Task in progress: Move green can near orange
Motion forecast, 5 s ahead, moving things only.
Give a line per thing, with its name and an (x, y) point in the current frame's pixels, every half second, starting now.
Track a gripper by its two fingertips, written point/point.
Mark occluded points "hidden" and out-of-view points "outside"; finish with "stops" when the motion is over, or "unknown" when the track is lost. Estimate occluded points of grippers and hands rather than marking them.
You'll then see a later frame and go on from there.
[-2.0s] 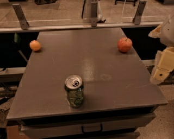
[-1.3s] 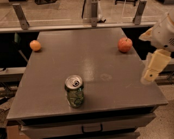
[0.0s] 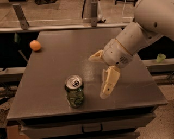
green can: (74, 91) (74, 91) (74, 91) (75, 84) (80, 68) (79, 61) (77, 59) (71, 47) (61, 31) (56, 26) (53, 28)
robot gripper: (103, 97)/(89, 59) (95, 103)/(81, 65) (82, 104)/(71, 72) (74, 92)/(71, 72) (79, 74)/(78, 56) (77, 67)/(78, 49) (75, 65)/(76, 47) (69, 52)/(70, 36) (58, 35)/(60, 22) (52, 29)/(55, 17) (49, 30)/(52, 20)

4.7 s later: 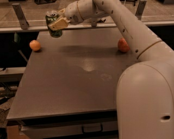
green can: (54, 24) (52, 30) (51, 37) (48, 38) (47, 39) stops
robot gripper: (50, 26)/(53, 16) (48, 32)/(51, 23) (46, 38)/(50, 29) (43, 39)/(47, 30) (42, 40)/(46, 31) (44, 42)/(53, 27) (47, 45)/(60, 22) (55, 41)/(69, 9) (52, 39)/(73, 1) (47, 39)/(74, 0) (46, 39)/(73, 0)

